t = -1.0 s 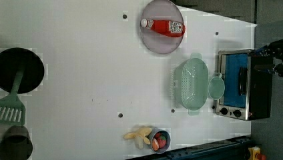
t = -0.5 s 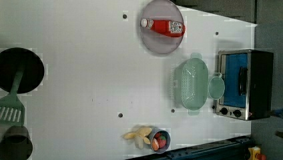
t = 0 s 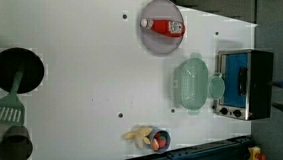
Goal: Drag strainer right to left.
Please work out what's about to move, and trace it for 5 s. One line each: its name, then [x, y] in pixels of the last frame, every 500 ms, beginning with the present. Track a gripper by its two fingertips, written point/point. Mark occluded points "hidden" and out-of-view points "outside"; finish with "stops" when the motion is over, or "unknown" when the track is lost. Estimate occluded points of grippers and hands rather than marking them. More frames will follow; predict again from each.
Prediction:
green strainer: [191, 84] [191, 84] [191, 84] [187, 84] [181, 84] [176, 85] [165, 86] [156, 85] [145, 85] [132, 85] [120, 84]
robot gripper: [272, 84]/[273, 104] [210, 85]/[216, 102] [188, 73]/[191, 91] [180, 71]/[182, 89] [172, 73]/[174, 92] [164, 76]/[165, 95] [152, 76]/[153, 96] [141, 74]/[141, 95] [128, 73]/[128, 95] [114, 73]/[114, 96] [100, 73]/[100, 97]

